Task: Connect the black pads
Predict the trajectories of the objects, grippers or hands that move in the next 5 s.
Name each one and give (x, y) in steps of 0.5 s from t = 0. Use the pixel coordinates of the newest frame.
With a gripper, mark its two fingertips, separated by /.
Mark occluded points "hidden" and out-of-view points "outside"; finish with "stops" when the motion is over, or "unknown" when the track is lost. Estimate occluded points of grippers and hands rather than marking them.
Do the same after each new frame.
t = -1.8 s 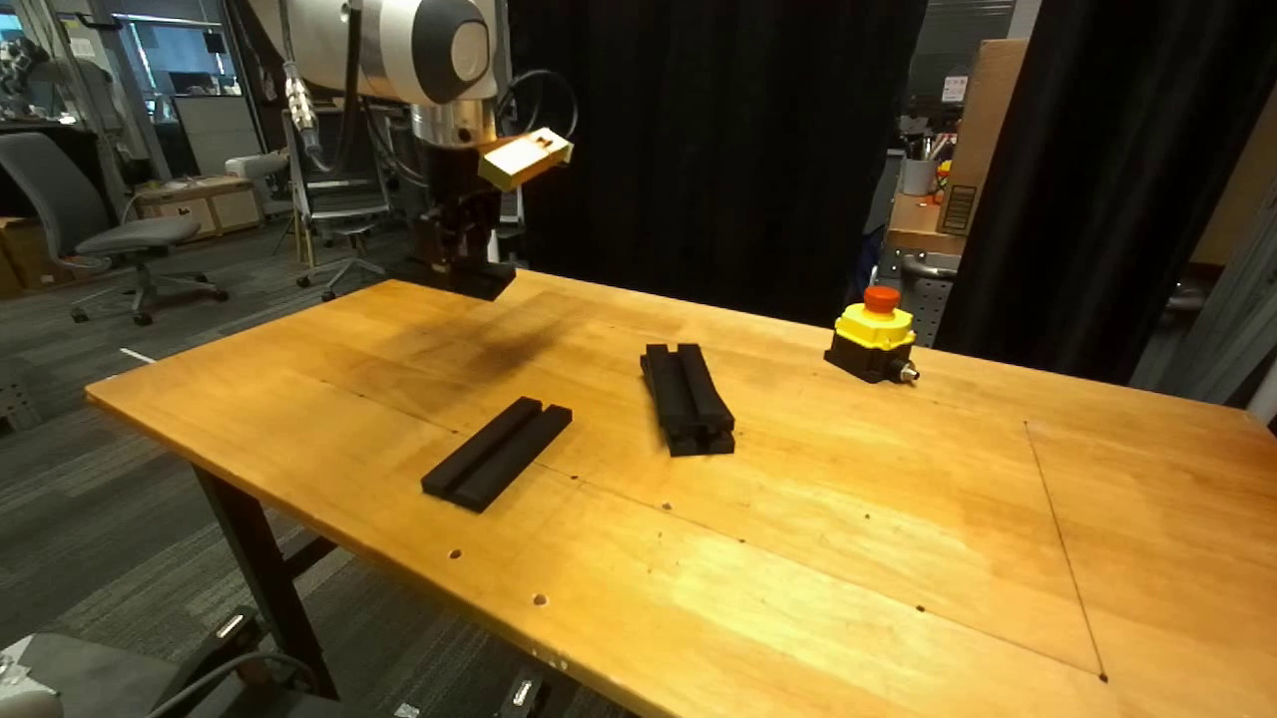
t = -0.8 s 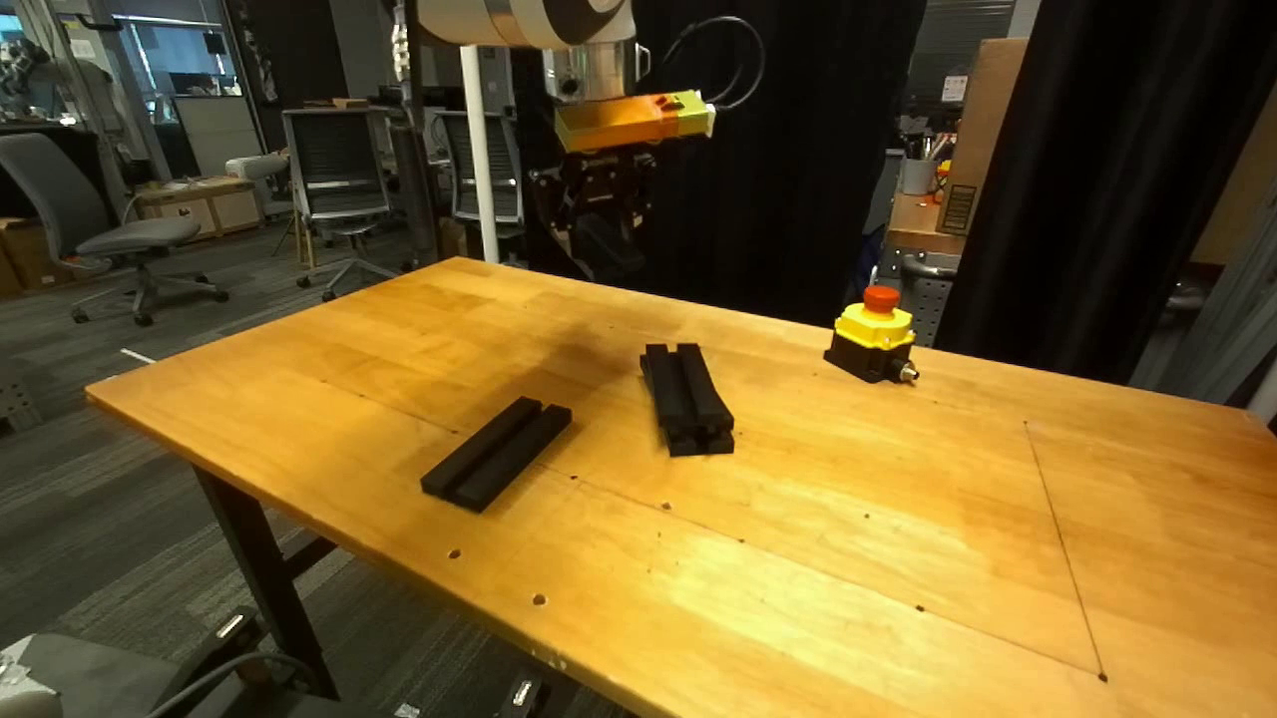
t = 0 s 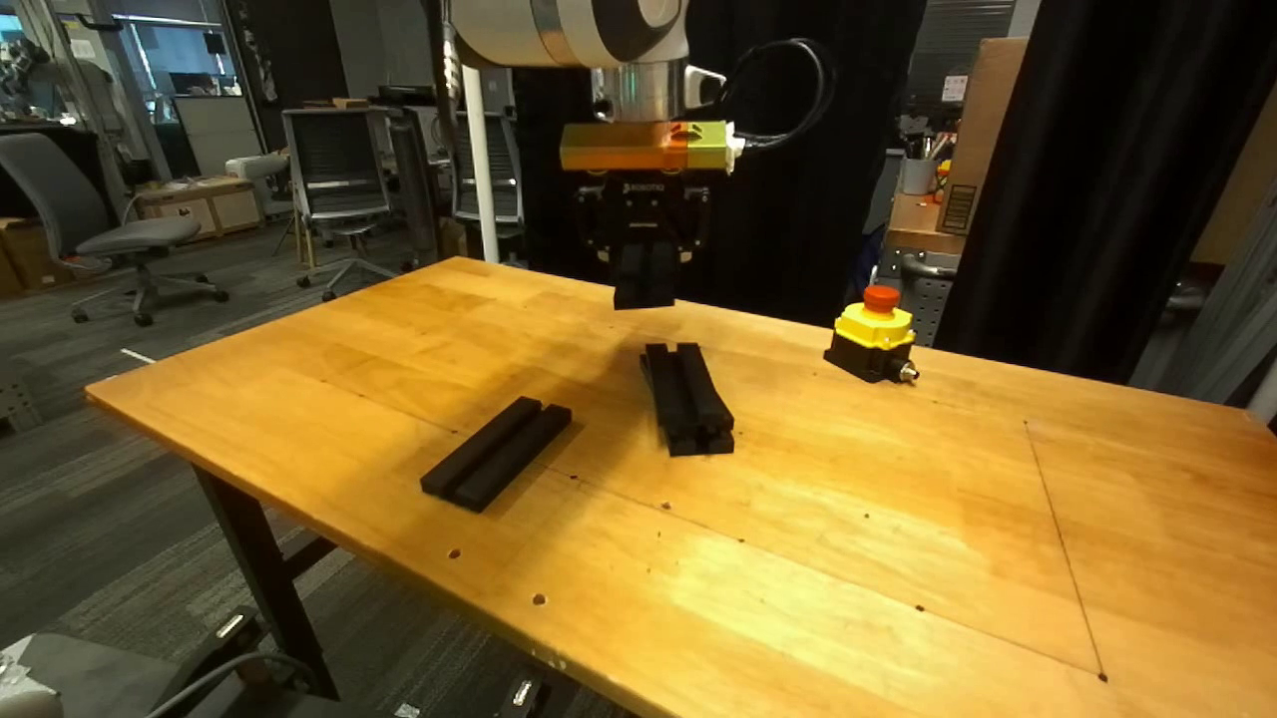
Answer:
black grooved pad: (645, 275) (659, 286) (685, 317) (691, 341) (687, 355) (683, 364) stops
gripper: (675, 279)/(620, 279) (689, 292)/(631, 293) (722, 320)/(661, 321) (718, 344)/(658, 346) (714, 359)/(655, 361) (709, 367)/(650, 367) (709, 371)/(650, 370) (712, 373)/(652, 371) (722, 372)/(642, 370) (706, 365)/(626, 358) (680, 324)/(602, 322)

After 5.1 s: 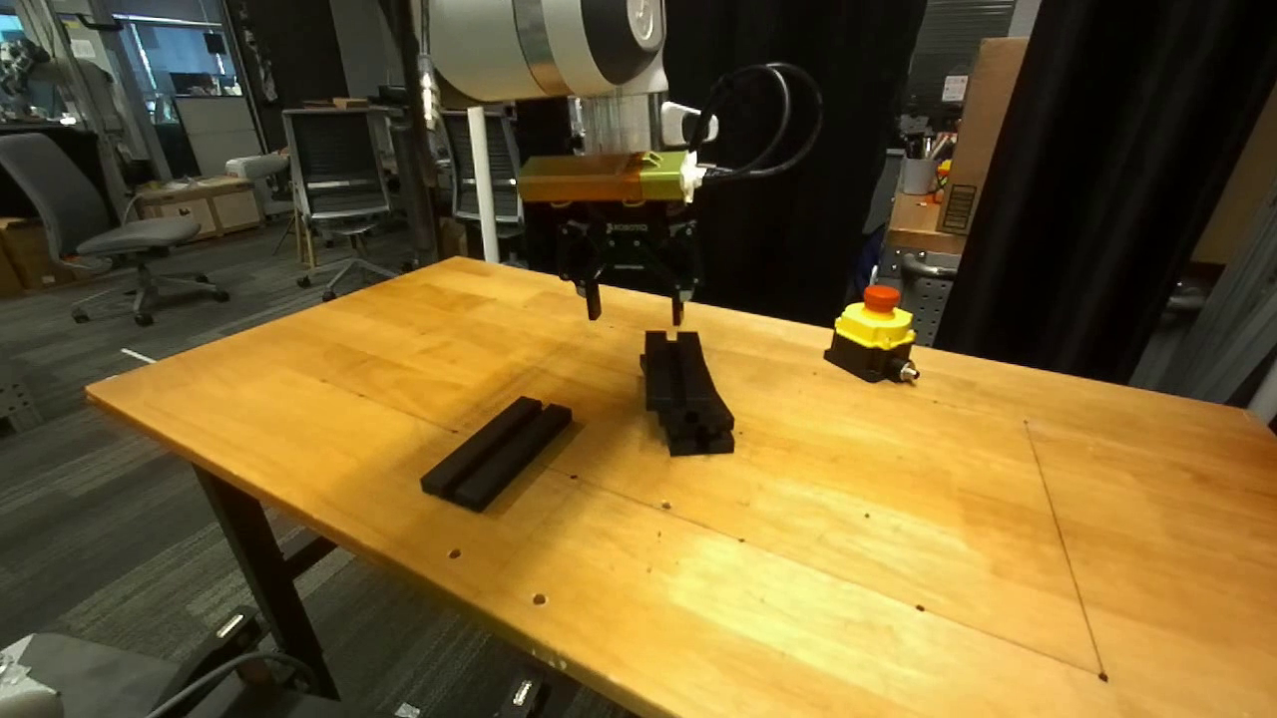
gripper: (677, 321)/(600, 318) (621, 339)/(551, 324) (589, 363)/(522, 341) (533, 390)/(471, 370) (501, 412)/(446, 388) (499, 425)/(446, 396) (500, 448)/(440, 420) (522, 435)/(456, 412) (550, 434)/(479, 413) (561, 441)/(487, 422) (561, 440)/(486, 422)

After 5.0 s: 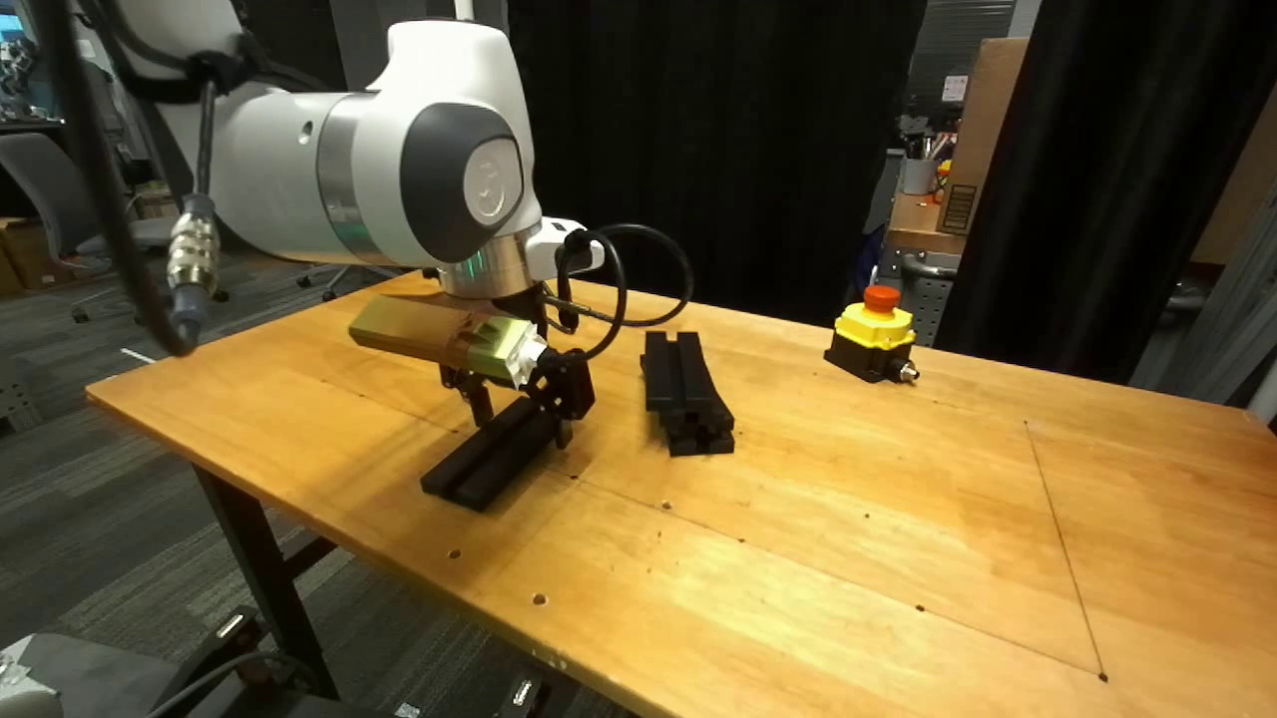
black grooved pad: (497, 451) (490, 451) (489, 451) (489, 451) (489, 451) (489, 451) (489, 451) (489, 451) (500, 449) (510, 444) (537, 407)
gripper: (561, 440)/(486, 422) (553, 437)/(477, 421) (545, 435)/(468, 419) (545, 436)/(469, 418) (547, 439)/(469, 420) (545, 436)/(465, 419) (544, 435)/(466, 417) (553, 442)/(475, 424) (557, 444)/(496, 430) (562, 438)/(506, 425) (586, 397)/(528, 389)

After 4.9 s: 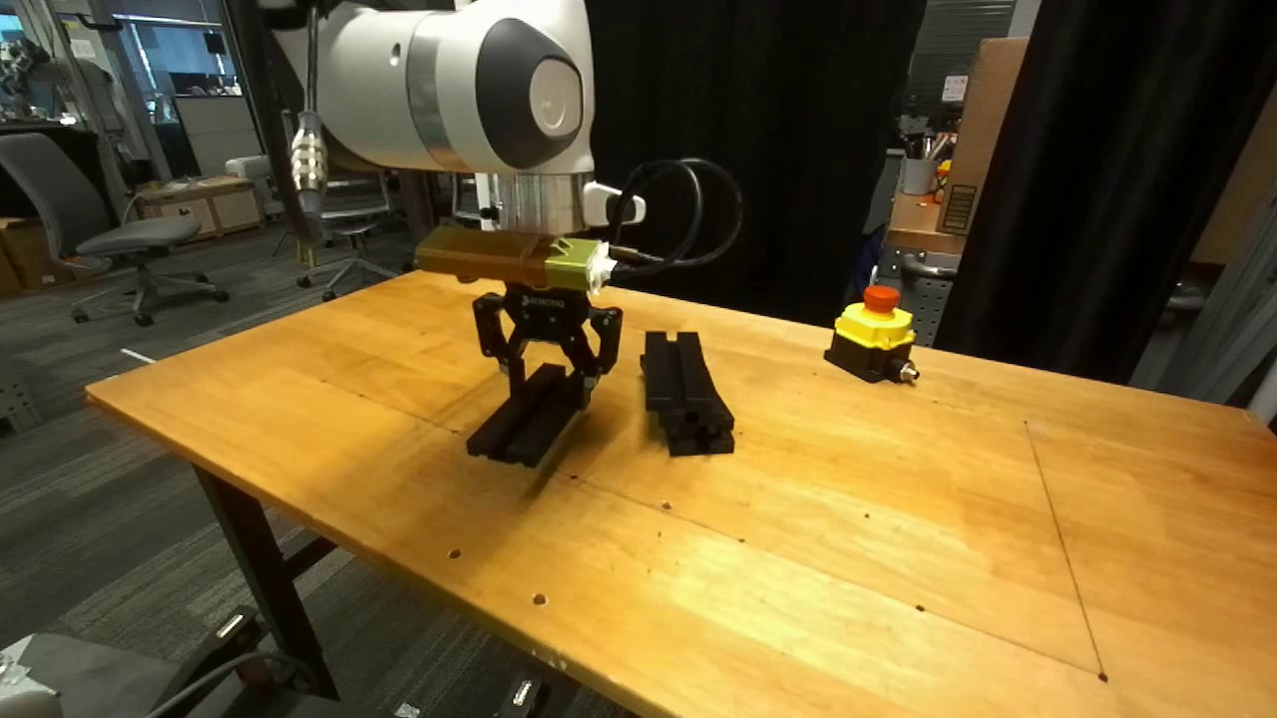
black grooved pad: (529, 415) (593, 355) (644, 322) (674, 327) (687, 339) (692, 346) (690, 348) (687, 349) (682, 348) stops
gripper: (580, 406)/(522, 397) (638, 343)/(577, 342) (688, 304)/(626, 308) (704, 313)/(644, 319) (714, 329)/(656, 335) (717, 335)/(661, 341) (713, 339)/(659, 344) (709, 337)/(655, 343) (710, 330)/(656, 335) (703, 336)/(648, 339) (702, 337)/(646, 340)

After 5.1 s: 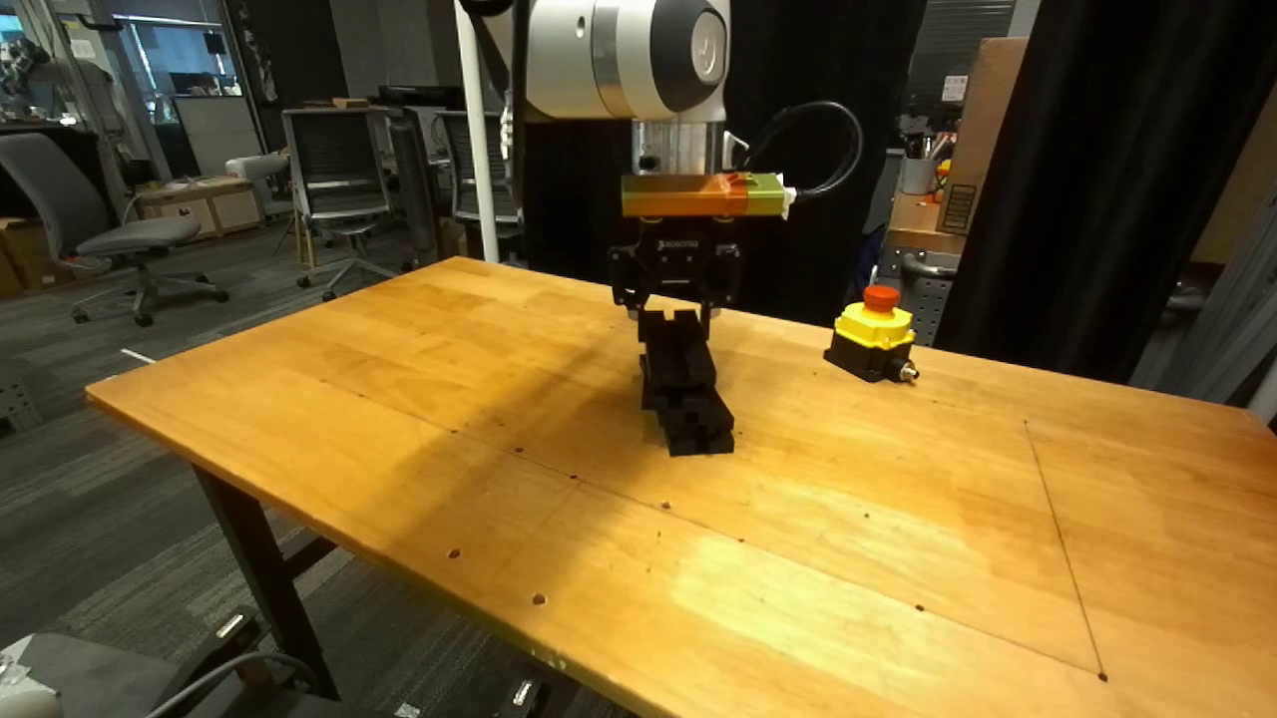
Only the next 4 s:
gripper: (702, 338)/(646, 340) (702, 342)/(646, 344) (709, 342)/(644, 344) (717, 335)/(639, 337) (731, 282)/(645, 283) (669, 236)/(572, 229) (546, 198)/(452, 196) (536, 179)/(429, 183) (541, 183)/(430, 186)

